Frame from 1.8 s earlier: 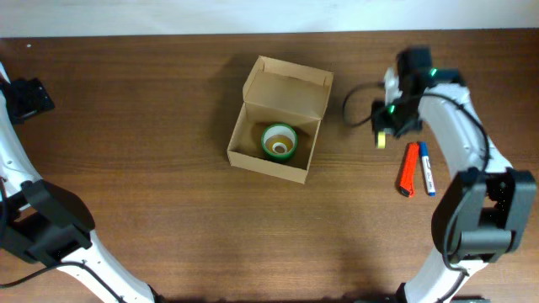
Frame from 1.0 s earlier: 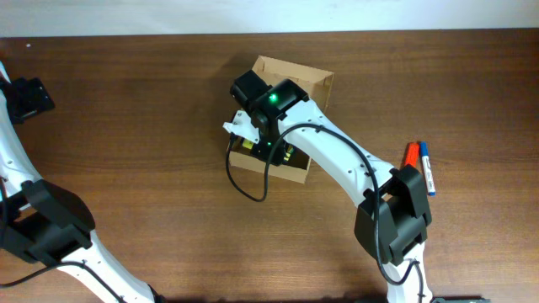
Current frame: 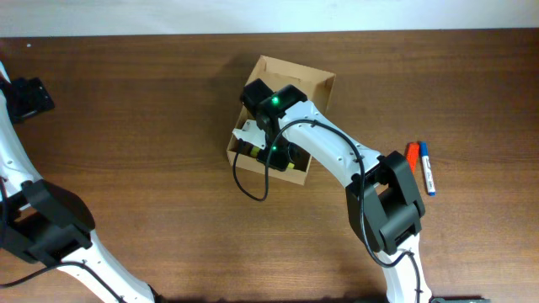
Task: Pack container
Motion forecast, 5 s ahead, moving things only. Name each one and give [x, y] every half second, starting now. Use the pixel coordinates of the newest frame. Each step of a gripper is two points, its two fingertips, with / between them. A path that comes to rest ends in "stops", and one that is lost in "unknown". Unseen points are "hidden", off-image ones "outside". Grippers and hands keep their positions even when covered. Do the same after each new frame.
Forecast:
yellow highlighter: [273, 159] [268, 161] [264, 161] stops
blue and white marker: [427, 168] [427, 168] [427, 168] [427, 168] [427, 168] [427, 168] [427, 168] [427, 168] [436, 170] hidden [487, 209]
robot's right gripper: [276, 163]/[277, 161] [272, 167]/[278, 154] [269, 152]/[271, 148] [279, 141]/[279, 141] [293, 136]/[293, 136] [429, 74]/[429, 74] [426, 157]/[446, 163] [400, 162]/[417, 168] [409, 173]/[414, 175] [412, 161]/[412, 161] [426, 147]/[439, 147]

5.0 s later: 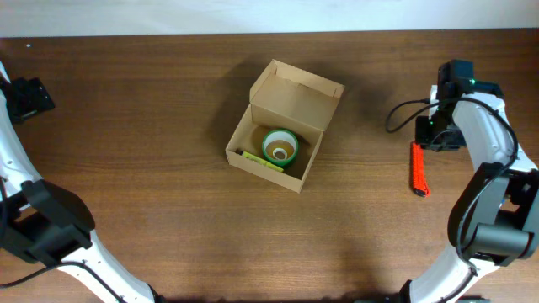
orange utility knife: [419, 169] [419, 169] [420, 170] [422, 171] [425, 172] [425, 167] [424, 146] [298, 67] [274, 129] [265, 154] [261, 158]
robot's right gripper: [426, 147]/[439, 147] [408, 162]/[423, 164] [407, 162]/[422, 164] [412, 166]/[430, 167] [417, 155]/[437, 156] [414, 174]/[428, 175] [421, 145]/[424, 145] [290, 74]/[292, 72] [273, 145]/[274, 143] [266, 160]/[267, 158] [263, 170]/[270, 160]

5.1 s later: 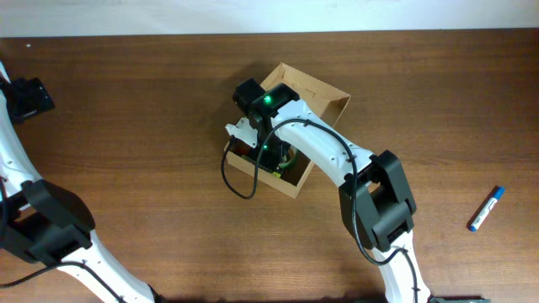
robot's right gripper: [262, 171]/[269, 160] [262, 168]/[269, 157] [262, 143]/[265, 140] [274, 159]/[274, 159] [269, 176]/[269, 176] [303, 135]/[303, 135] [416, 165]/[421, 165] [480, 200]/[492, 213] [476, 201]/[492, 217] [480, 204]/[495, 220] [476, 217]/[484, 226]

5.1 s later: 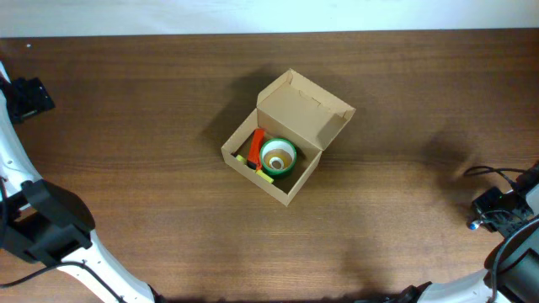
blue and white marker: [489, 209] [494, 183] hidden [259, 133] [267, 156] [261, 171] [264, 170] [265, 170] [267, 169] stops
robot's right gripper: [479, 221]/[481, 223] [486, 186]/[486, 186] [349, 58]/[349, 58] [271, 146]/[271, 146] [275, 167]/[276, 166] [270, 185]/[271, 184] [272, 180]/[280, 174] [261, 176]/[263, 174] [273, 151]/[273, 151] [272, 161]/[272, 161] [257, 163]/[257, 163]

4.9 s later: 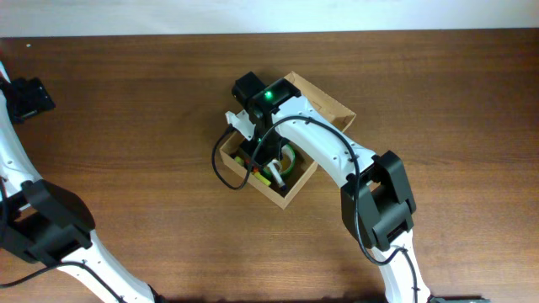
open cardboard box: [287, 140] [287, 140] [286, 142] [283, 149] [282, 150] [281, 150] [281, 150] [278, 149] [269, 142] [261, 135] [261, 135]
yellow highlighter: [252, 171] [252, 171] [250, 173] [244, 179] [243, 180] [243, 180] [243, 180] [244, 180] [246, 179] stops
orange utility knife: [253, 151] [253, 151] [252, 151] [244, 154] [243, 154] [243, 154] [243, 154] [243, 154] [238, 156] [233, 157] [233, 157]
blue and white marker: [270, 167] [268, 169] [265, 172] [256, 182] [255, 183] [255, 183] [255, 183] [256, 183] [260, 179] [264, 175] [264, 175]
green tape roll: [277, 159] [277, 159] [275, 161] [265, 167] [264, 168] [264, 168] [264, 168] [263, 168] [261, 163] [259, 159] [259, 159]
robot's left gripper: outside/[46, 110] outside/[46, 110] outside/[46, 110] outside/[46, 110] outside/[43, 105] [10, 167]/[60, 149] [28, 131]/[69, 109] [153, 89]/[180, 89] [162, 96]/[188, 97] [208, 130]/[208, 130] [150, 99]/[150, 99]
robot's right gripper: [257, 163]/[257, 163] [278, 148]/[278, 148] [265, 166]/[265, 166] [257, 165]/[257, 165] [383, 89]/[383, 89] [400, 149]/[400, 149] [399, 145]/[399, 145] [339, 150]/[339, 150] [313, 94]/[313, 94] [341, 119]/[341, 119] [345, 127]/[345, 127]

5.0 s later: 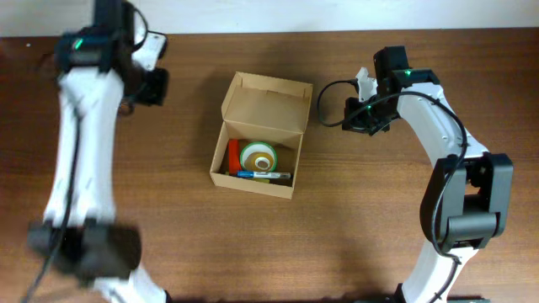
open cardboard box: [261, 135] [261, 135] [282, 136] [265, 129] [241, 119] [234, 113] [233, 113] [240, 112] [251, 112] stops
yellow highlighter: [248, 178] [248, 178] [269, 178] [269, 172] [250, 159] [247, 153] stops
orange utility knife: [233, 157] [233, 157] [253, 158] [246, 160] [225, 151] [222, 147] [222, 146] [225, 144] [228, 141] stops
blue and white marker: [264, 175] [264, 175] [285, 175] [283, 162] [263, 147] [259, 140] [259, 141] [261, 144] [264, 148] stops
green tape roll: [259, 159] [259, 159] [279, 159] [270, 151] [248, 138] [243, 134] [243, 133] [247, 134] [253, 135] stops
robot's left gripper: [154, 97]/[154, 97] [206, 166]/[206, 166] [237, 165]/[237, 165] [221, 158]/[221, 158] [200, 155]/[201, 156] [192, 123]/[194, 123] [145, 113]/[148, 112] [191, 99]/[193, 99] [183, 88]/[187, 87] [208, 92]/[211, 90] [218, 81]/[218, 81]
robot's right gripper: [344, 127]/[344, 127] [349, 126]/[349, 126] [341, 116]/[341, 116] [329, 108]/[329, 108] [334, 112]/[334, 112] [336, 112]/[336, 112] [344, 110]/[344, 110] [346, 110]/[346, 110] [343, 92]/[343, 92] [316, 90]/[316, 90] [306, 96]/[306, 96]

